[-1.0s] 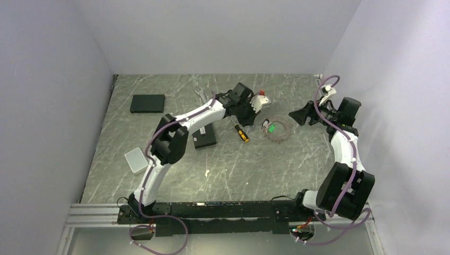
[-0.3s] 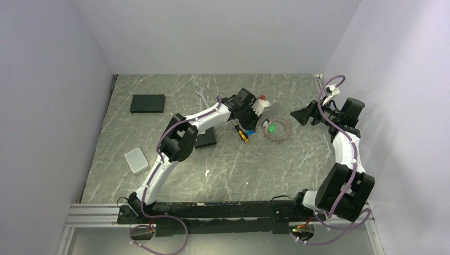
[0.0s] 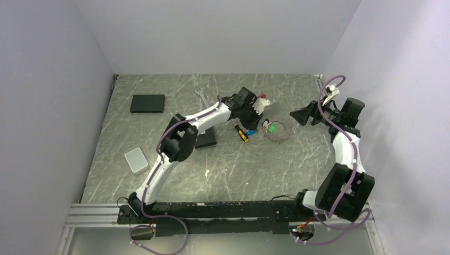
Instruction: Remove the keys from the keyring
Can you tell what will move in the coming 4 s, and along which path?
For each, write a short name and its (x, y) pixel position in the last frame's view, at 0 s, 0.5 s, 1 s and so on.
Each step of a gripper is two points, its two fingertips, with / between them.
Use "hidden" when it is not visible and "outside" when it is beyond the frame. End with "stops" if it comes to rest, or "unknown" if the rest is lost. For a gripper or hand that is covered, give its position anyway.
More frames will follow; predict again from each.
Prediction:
robot's left gripper: (255, 129)/(256, 130) (247, 120)/(255, 131) (188, 80)/(202, 86) (154, 117)/(169, 117) (154, 119)/(169, 119) (153, 117)/(169, 118) (154, 117)/(169, 118) (154, 117)/(169, 118) (141, 98)/(158, 98)
robot's right gripper: (291, 113)/(302, 109) (290, 113)/(302, 109) (285, 113)/(296, 108) (277, 123)/(289, 119) (270, 128)/(283, 123) (260, 130)/(274, 118) (257, 131)/(270, 118) (251, 128)/(263, 116) (285, 102)/(301, 97)

